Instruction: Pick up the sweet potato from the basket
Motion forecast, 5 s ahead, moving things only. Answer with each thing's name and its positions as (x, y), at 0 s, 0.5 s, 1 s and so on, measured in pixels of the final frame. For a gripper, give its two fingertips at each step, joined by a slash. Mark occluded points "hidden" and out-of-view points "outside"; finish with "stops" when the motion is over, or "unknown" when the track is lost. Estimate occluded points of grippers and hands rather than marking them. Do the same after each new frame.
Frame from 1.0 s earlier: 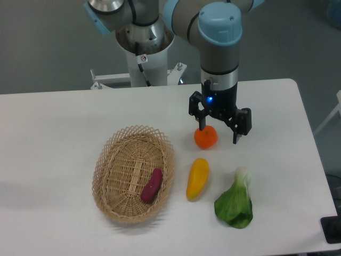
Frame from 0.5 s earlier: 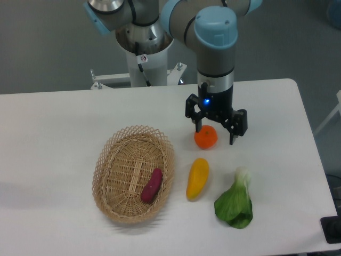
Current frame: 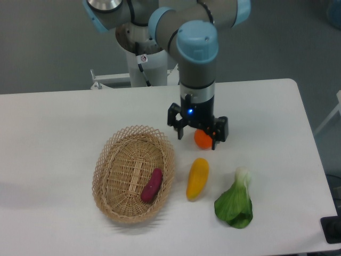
purple sweet potato: (152, 186) (152, 186) (152, 186) (152, 186) (152, 186) (152, 186) (152, 186) (151, 185) (150, 183) (154, 181) (180, 170)
gripper: (213, 146)/(182, 137) (188, 162)/(158, 154) (166, 182)/(140, 170) (157, 187)/(132, 174) (158, 191)/(134, 177) (158, 193)/(136, 181) (157, 194)/(138, 183) (155, 193)/(142, 185) (154, 192)/(144, 186) (156, 188)/(145, 182) (182, 182)/(170, 176)

